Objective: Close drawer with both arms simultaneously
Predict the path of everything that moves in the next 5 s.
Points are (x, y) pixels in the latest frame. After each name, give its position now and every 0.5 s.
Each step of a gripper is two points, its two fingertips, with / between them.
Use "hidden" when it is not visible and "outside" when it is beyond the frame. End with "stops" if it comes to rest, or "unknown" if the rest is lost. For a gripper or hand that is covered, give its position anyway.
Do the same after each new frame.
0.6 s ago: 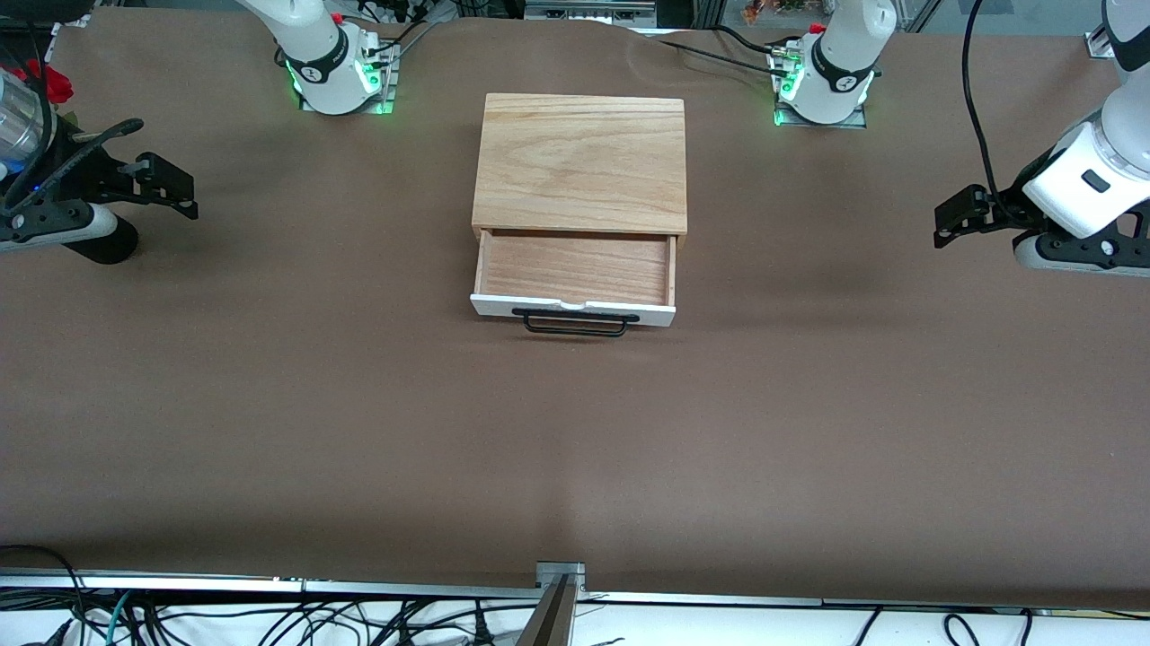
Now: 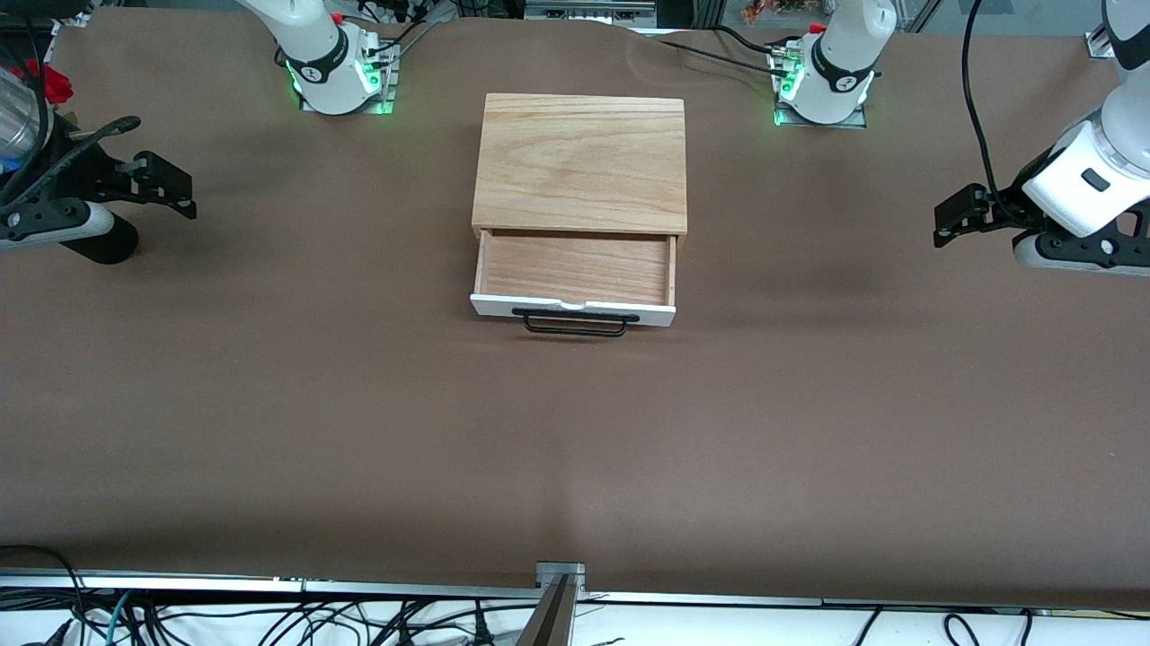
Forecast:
robot's left gripper: (936, 239)/(1008, 244) (936, 239)/(1007, 244) (935, 239)/(1007, 244) (936, 239)/(1007, 244) (936, 239)/(1007, 244) (936, 239)/(1007, 244) (936, 239)/(1007, 244) (931, 238)/(1002, 244) (815, 260)/(870, 273) (690, 306)/(738, 321) (624, 334)/(667, 348)
robot's right gripper: (116, 225)/(190, 213) (115, 225)/(189, 213) (115, 225)/(189, 213) (115, 225)/(189, 213) (118, 225)/(192, 213) (121, 225)/(195, 212) (124, 225)/(197, 212) (207, 244)/(266, 227) (326, 285)/(371, 268) (414, 319)/(451, 309) (456, 334)/(490, 327)

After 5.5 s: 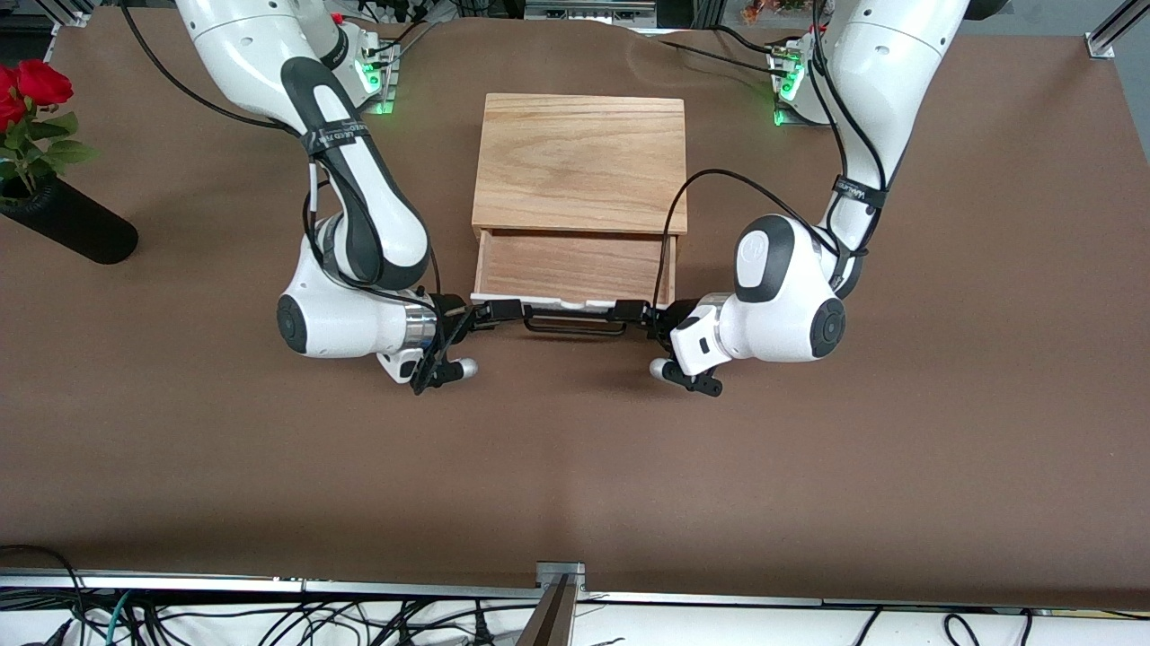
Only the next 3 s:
white-front wooden drawer: (575, 267) (576, 251) (577, 235) (578, 222) stops
robot's left gripper: (608, 316)/(645, 331) (613, 297)/(648, 313) (612, 278)/(647, 295) (616, 262)/(649, 278) (621, 237)/(653, 253) (640, 254)/(675, 275) (728, 290)/(771, 314)
robot's right gripper: (493, 323)/(529, 313) (491, 312)/(526, 301) (487, 283)/(522, 271) (491, 252)/(526, 240) (485, 254)/(521, 241) (370, 285)/(407, 274) (234, 276)/(288, 263)

